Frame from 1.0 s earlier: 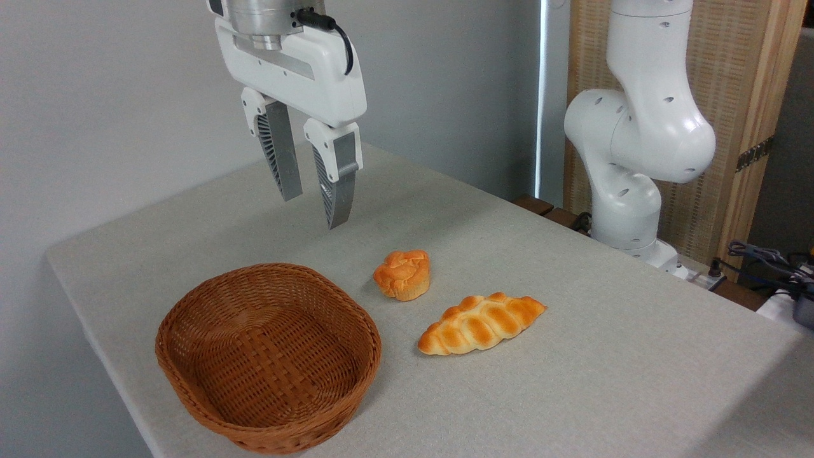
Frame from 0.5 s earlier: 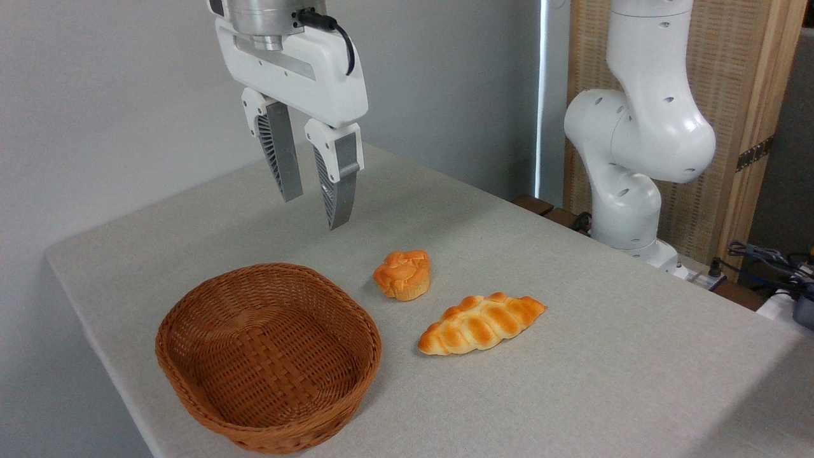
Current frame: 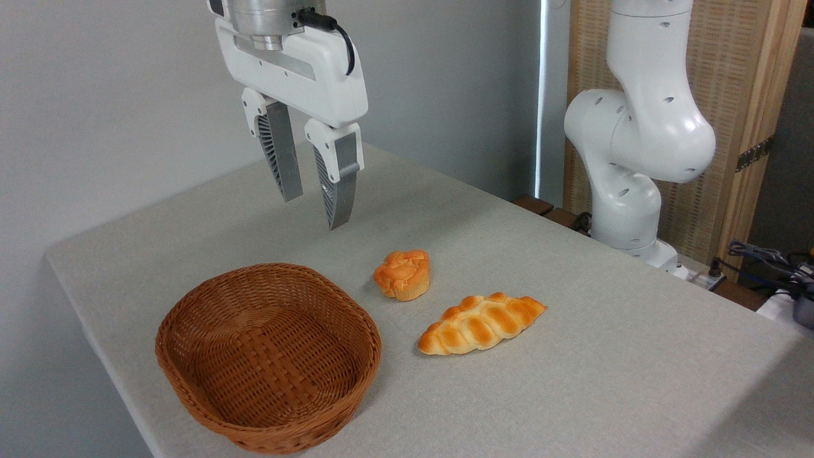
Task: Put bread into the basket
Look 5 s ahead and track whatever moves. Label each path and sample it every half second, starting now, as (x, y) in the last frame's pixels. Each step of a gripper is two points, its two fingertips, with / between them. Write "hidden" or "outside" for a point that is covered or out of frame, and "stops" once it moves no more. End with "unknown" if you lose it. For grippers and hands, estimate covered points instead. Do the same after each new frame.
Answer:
small round orange bread bun: (403, 275) (403, 275) (403, 275) (403, 275) (403, 274) (401, 273) (401, 272) (402, 272) (399, 263) (397, 255) (349, 270)
robot gripper: (291, 198)/(337, 228) (303, 201)/(341, 229) (335, 217)/(370, 244) (366, 233)/(399, 259) (383, 245)/(414, 269) (389, 254)/(419, 277) (395, 261)/(423, 283) (395, 262)/(420, 280) (395, 253)/(413, 267) (394, 244)/(406, 253) (348, 258)/(358, 268)

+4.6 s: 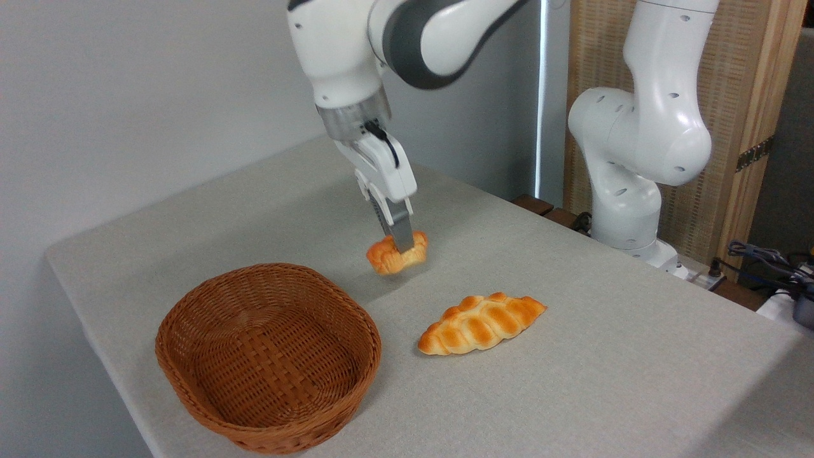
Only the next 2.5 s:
small round orange bread bun: (397, 253) (337, 274) (278, 295) (255, 313) (261, 328) (261, 328)
robot gripper: (394, 242)/(404, 251) (337, 262)/(347, 272) (280, 283)/(289, 294) (250, 294)/(264, 312) (238, 267)/(266, 303) (256, 214)/(290, 248)

